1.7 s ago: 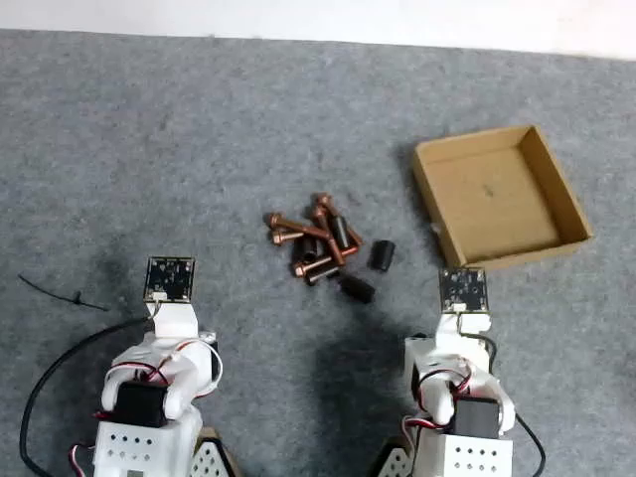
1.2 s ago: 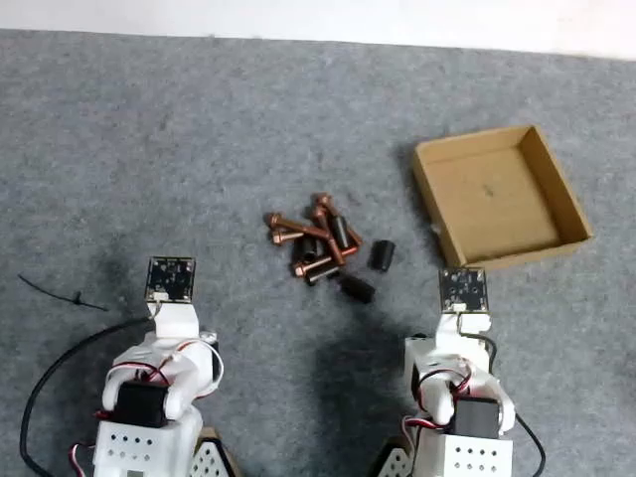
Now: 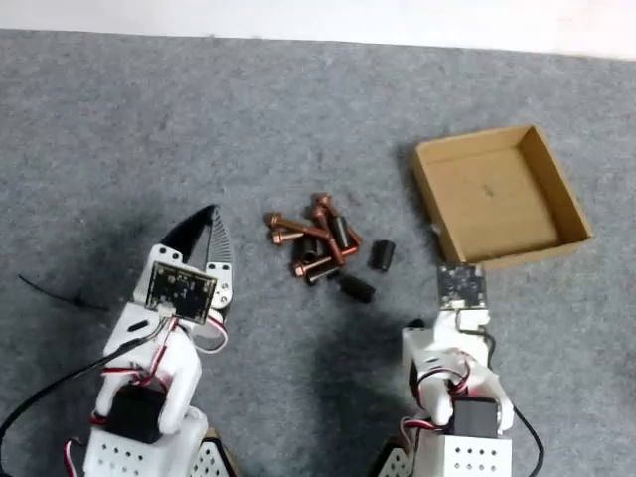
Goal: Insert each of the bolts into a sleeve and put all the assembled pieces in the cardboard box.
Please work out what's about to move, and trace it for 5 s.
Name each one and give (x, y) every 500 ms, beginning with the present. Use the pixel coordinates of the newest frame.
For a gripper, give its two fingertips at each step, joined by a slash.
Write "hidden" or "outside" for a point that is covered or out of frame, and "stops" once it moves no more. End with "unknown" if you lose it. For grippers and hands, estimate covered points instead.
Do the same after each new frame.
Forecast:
left gripper: (212, 206)/(217, 207) (210, 209)/(214, 210) (210, 212)/(214, 213) (210, 215)/(215, 216) (214, 217)/(219, 218) stops
right gripper: (415, 322)/(444, 325) (413, 280)/(445, 282) (391, 248)/(423, 248) (363, 229)/(392, 225) (362, 230)/(392, 226) (362, 231)/(392, 227) (349, 232)/(379, 227) (337, 237)/(368, 232) (356, 246)/(388, 247) (363, 251)/(396, 254) (368, 254)/(401, 260)

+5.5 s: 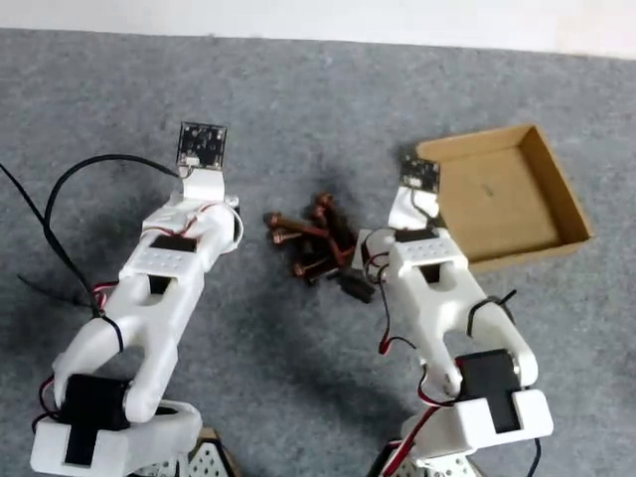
left gripper: (218, 218)/(223, 219) (218, 218)/(223, 219) (218, 218)/(223, 219) (218, 218)/(223, 219) (218, 218)/(223, 219) (218, 218)/(223, 219) (239, 222)/(255, 224) (248, 219)/(283, 220) (250, 213)/(289, 210) (257, 212)/(297, 207) (264, 212)/(304, 205)
right gripper: (368, 253)/(401, 259) (368, 253)/(401, 258) (367, 251)/(400, 260) (371, 253)/(395, 259) (379, 249)/(399, 255) (377, 245)/(397, 249) (379, 242)/(401, 246) stops

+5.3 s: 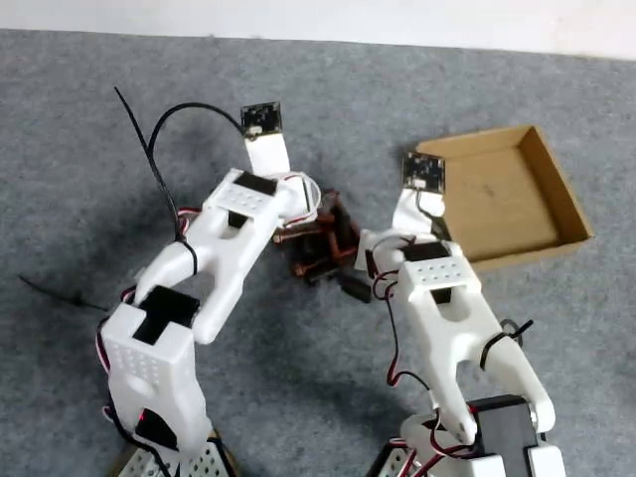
copper bolt: (300, 224) (300, 224) (300, 224) (299, 225) (299, 225) (299, 225) (297, 224) (286, 223) (285, 222) (277, 216) (269, 211)
left gripper: (268, 212)/(309, 204) (271, 207)/(310, 201) (273, 217)/(309, 211) (275, 231)/(307, 224) (276, 231)/(307, 224) (276, 231)/(307, 224) (277, 230)/(303, 224) (280, 228)/(293, 224) (279, 226)/(292, 222) (270, 219)/(284, 215) (262, 212)/(276, 208)

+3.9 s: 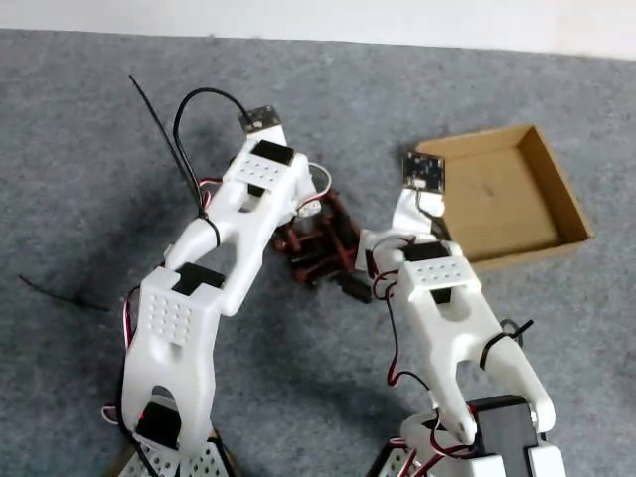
copper bolt: (286, 223) (279, 217) (271, 212) (265, 206) (262, 201) (259, 195) (261, 197) (268, 203) (268, 205) (267, 205) (262, 202)
black sleeve: hidden hidden hidden hidden hidden (297, 259) (299, 255) (302, 248) (302, 246) (301, 246) (295, 251)
left gripper: (280, 228)/(293, 224) (272, 220)/(286, 217) (263, 213)/(278, 210) (258, 206)/(273, 203) (257, 198)/(274, 196) (257, 191)/(274, 189) (260, 192)/(279, 190) (267, 200)/(287, 198) (268, 202)/(288, 200) (268, 202)/(288, 200) (261, 200)/(281, 196)
right gripper: (379, 241)/(400, 244) (378, 241)/(400, 244) (377, 241)/(399, 244) (364, 245)/(386, 245) (332, 252)/(353, 248) (300, 260)/(321, 251) (288, 260)/(310, 248) (290, 254)/(312, 242) (290, 253)/(313, 241) (289, 253)/(312, 241) (283, 259)/(307, 245)

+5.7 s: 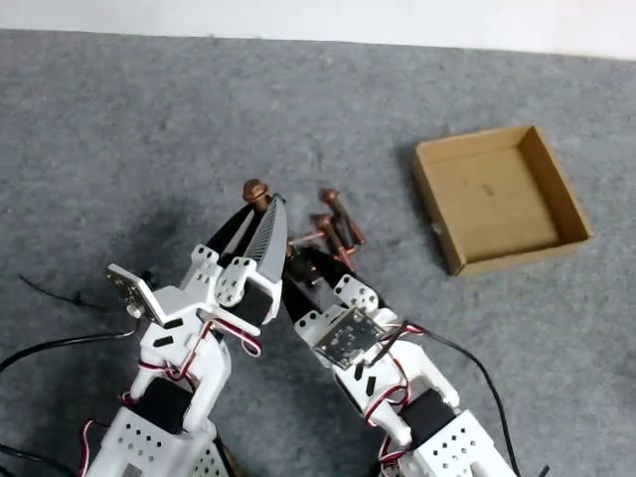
copper bolt: (260, 201) (260, 203) (261, 206) (259, 223) (266, 229) (271, 235) (274, 239) (276, 243) (277, 244) (277, 244) (288, 242)
black sleeve: (292, 255) (292, 255) (292, 255) (304, 249) (305, 249) (306, 249) (307, 251) (308, 253) stops
left gripper: (258, 199)/(278, 195) (259, 201)/(278, 198) (262, 204)/(280, 202) (274, 209)/(285, 208) (281, 212)/(291, 213) (286, 216)/(295, 218) (289, 220)/(298, 222) (292, 223)/(300, 225) (293, 225)/(301, 227) (293, 225)/(301, 227) (301, 223)/(312, 226)
right gripper: (280, 263)/(302, 249) (280, 263)/(302, 249) (280, 263)/(302, 249) (292, 254)/(316, 242) (293, 255)/(317, 243) (294, 255)/(319, 243) (295, 257)/(320, 245) (297, 259)/(321, 246) stops

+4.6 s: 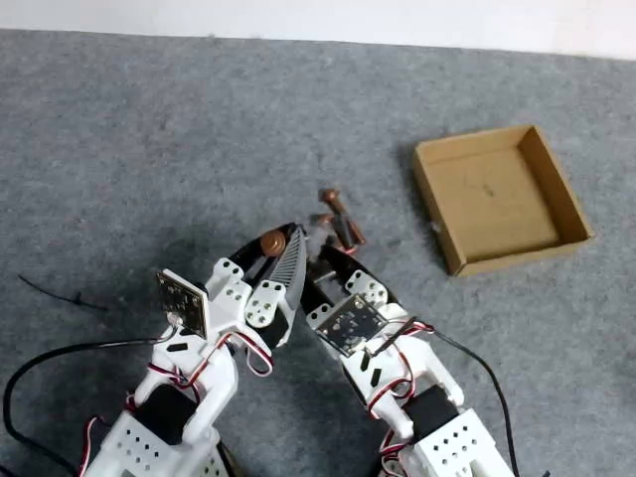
copper bolt: (277, 244) (290, 241) (303, 237) (313, 250) (315, 248) (367, 224) (416, 217) (449, 195) (485, 186) hidden hidden
black sleeve: (308, 253) (313, 253) (318, 253) (319, 253) (319, 254) (367, 235) (414, 229) (446, 206) (480, 192) hidden hidden
cardboard box: (500, 198) (500, 198) (500, 198) (500, 198) (500, 198) (500, 198) (500, 198) (500, 198) (510, 190) (514, 187) (510, 191)
left gripper: (293, 225)/(301, 227) (303, 223)/(315, 226) (313, 221)/(329, 225) (277, 224)/(346, 229) (247, 208)/(309, 203) (248, 198)/(264, 198) (246, 201)/(251, 203) (239, 204)/(244, 206) stops
right gripper: (297, 260)/(321, 246) (302, 260)/(325, 247) (306, 259)/(330, 247) (307, 258)/(331, 243) (306, 258)/(330, 241) (357, 232)/(380, 222) (402, 221)/(428, 217) (434, 199)/(459, 198) (472, 185)/(494, 191) (480, 186)/(506, 196) (462, 191)/(496, 199)

